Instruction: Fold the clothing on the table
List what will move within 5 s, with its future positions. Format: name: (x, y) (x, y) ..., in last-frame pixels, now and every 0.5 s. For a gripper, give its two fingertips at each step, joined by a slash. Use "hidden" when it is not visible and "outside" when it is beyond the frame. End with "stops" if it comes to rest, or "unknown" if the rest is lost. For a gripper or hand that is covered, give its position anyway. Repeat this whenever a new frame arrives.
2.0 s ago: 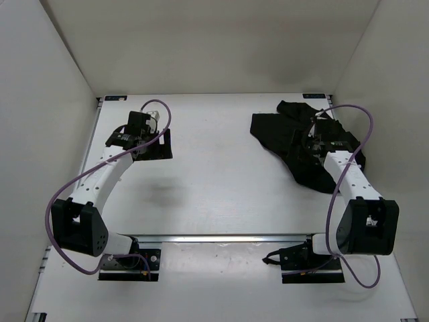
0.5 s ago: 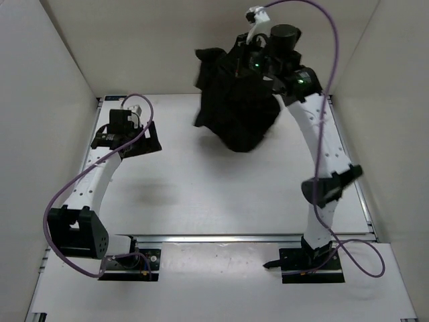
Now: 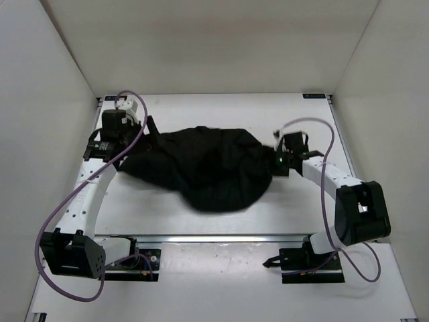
black pleated skirt: (204, 166) (201, 178) (201, 178) (201, 178) (201, 178) (200, 177) (202, 175) (220, 117) (193, 144) (183, 157) (179, 156)
robot's left gripper: (142, 147)/(164, 141) (176, 176)/(195, 172) (190, 184)/(210, 181) (210, 161)/(230, 167) (212, 164)/(231, 173) (217, 169)/(224, 171) (217, 144)/(219, 145) (194, 82)/(196, 82) (168, 192)/(170, 192) (177, 193)/(179, 193) (176, 188)/(178, 189)
robot's right gripper: (252, 171)/(267, 173) (253, 152)/(271, 154) (249, 158)/(266, 160) (252, 160)/(268, 162) (267, 162)/(284, 167) (271, 163)/(287, 170) (262, 167)/(277, 172) (260, 149)/(275, 153) (248, 162)/(263, 165) (218, 165)/(233, 166) (205, 173)/(212, 173)

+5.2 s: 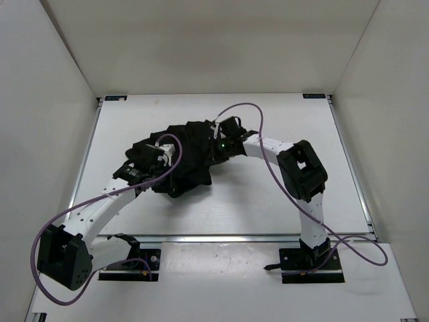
black pleated skirt: (178, 156) (180, 156) (181, 157) (184, 158) (186, 157) (189, 154) (206, 156) (217, 121) (231, 139) (238, 159) (239, 158)
robot's left gripper: (175, 190)/(177, 190) (168, 193)/(170, 193) (167, 200)/(169, 200) (167, 201)/(169, 201) (168, 198)/(170, 198) (162, 197)/(182, 193) (170, 209)/(184, 198) (170, 188)/(182, 177) (171, 189)/(185, 178) (193, 196)/(208, 188) (211, 189)/(222, 184)
robot's right gripper: (205, 164)/(205, 164) (212, 101)/(212, 101) (232, 167)/(241, 167) (204, 181)/(213, 179) (204, 177)/(204, 177) (206, 153)/(206, 153) (226, 149)/(226, 149) (221, 56)/(221, 56) (261, 193)/(261, 193) (267, 187)/(267, 187) (265, 188)/(265, 188)

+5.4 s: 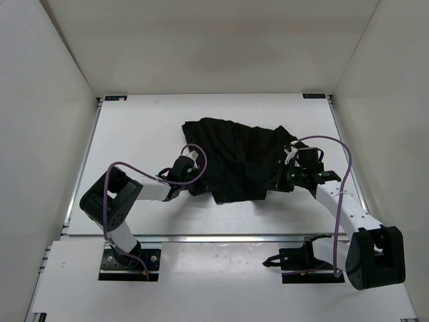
black pleated skirt: (240, 157) (235, 151) (229, 146) (232, 156) (224, 154) (220, 135) (209, 98) (215, 162) (216, 173) (215, 173) (216, 159)
robot's left gripper: (215, 189)/(215, 189) (195, 90)/(195, 90) (190, 138)/(192, 138) (177, 190)/(195, 186) (196, 190)/(206, 186) (197, 143)/(197, 143) (187, 105)/(187, 105) (176, 191)/(176, 191) (161, 198)/(181, 194) (164, 174)/(181, 169) (177, 159)/(177, 159)
robot's right gripper: (264, 186)/(264, 186) (271, 103)/(271, 103) (269, 148)/(269, 148) (267, 179)/(267, 179) (252, 181)/(252, 181) (263, 145)/(263, 145) (279, 119)/(279, 119) (268, 182)/(268, 182) (263, 187)/(270, 189) (259, 187)/(269, 191) (261, 178)/(261, 178)

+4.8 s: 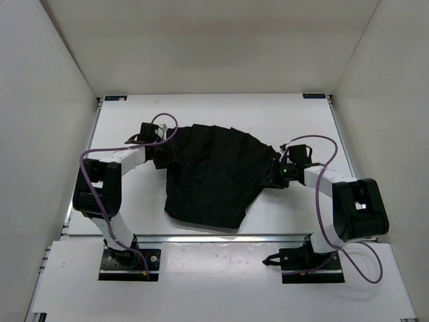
black pleated skirt: (215, 173) (219, 121) (218, 65) (216, 129) (214, 174) (214, 174) (213, 173) (212, 172) (213, 154) (221, 114) (215, 128)
robot's left gripper: (171, 165)/(181, 162) (177, 141)/(177, 141) (146, 42)/(146, 42) (166, 178)/(166, 178) (155, 165)/(174, 161) (164, 189)/(182, 185) (169, 212)/(184, 207) (178, 212)/(178, 212) (182, 205)/(182, 205) (186, 81)/(187, 81) (181, 186)/(182, 185)
robot's right gripper: (262, 184)/(264, 184) (270, 144)/(270, 144) (301, 52)/(301, 52) (273, 169)/(273, 169) (264, 154)/(272, 156) (252, 195)/(262, 196) (251, 212)/(260, 213) (252, 213)/(252, 213) (259, 196)/(259, 196) (272, 78)/(272, 78) (262, 179)/(262, 179)

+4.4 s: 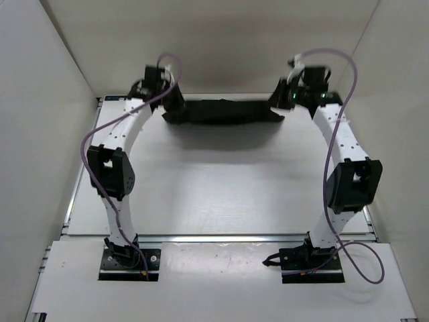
black pleated skirt: (223, 112) (214, 121) (226, 158) (215, 91) (214, 161) (212, 166) (209, 164) (212, 172) (214, 181) (217, 190) (218, 144)
robot's left gripper: (189, 107)/(189, 107) (184, 149)/(184, 148) (179, 170)/(180, 170) (176, 89)/(176, 89) (177, 203)/(178, 203) (163, 212)/(181, 203) (181, 208)/(182, 207) (182, 156)/(183, 156) (182, 115)/(183, 115) (179, 164)/(180, 164) (186, 127)/(187, 126)
robot's right gripper: (266, 105)/(266, 105) (269, 146)/(269, 146) (259, 166)/(259, 166) (269, 91)/(269, 91) (254, 195)/(254, 195) (250, 190)/(250, 190) (250, 191)/(250, 191) (257, 149)/(257, 149) (269, 123)/(269, 123) (260, 167)/(260, 167) (258, 127)/(258, 127)

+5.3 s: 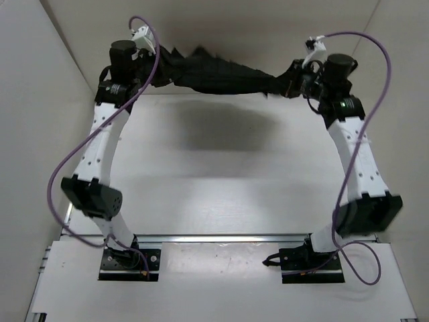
black pleated skirt: (218, 75) (224, 174) (218, 176) (211, 177) (204, 177) (202, 176) (205, 176) (209, 176) (212, 176) (210, 175) (208, 174)
robot's left gripper: (179, 72)/(179, 72) (180, 193)/(181, 192) (172, 177)/(179, 174) (155, 143)/(174, 139) (171, 182)/(176, 181) (170, 170)/(182, 165) (166, 160)/(177, 155) (172, 174)/(188, 169) (178, 168)/(180, 168) (179, 167)/(179, 167) (170, 166)/(170, 166)
robot's right gripper: (272, 83)/(272, 83) (261, 192)/(261, 192) (263, 170)/(270, 173) (251, 157)/(258, 158) (232, 176)/(244, 174) (234, 177)/(235, 177) (241, 177)/(241, 177) (247, 179)/(247, 179) (247, 178)/(247, 178) (251, 176)/(251, 176) (260, 173)/(260, 173)

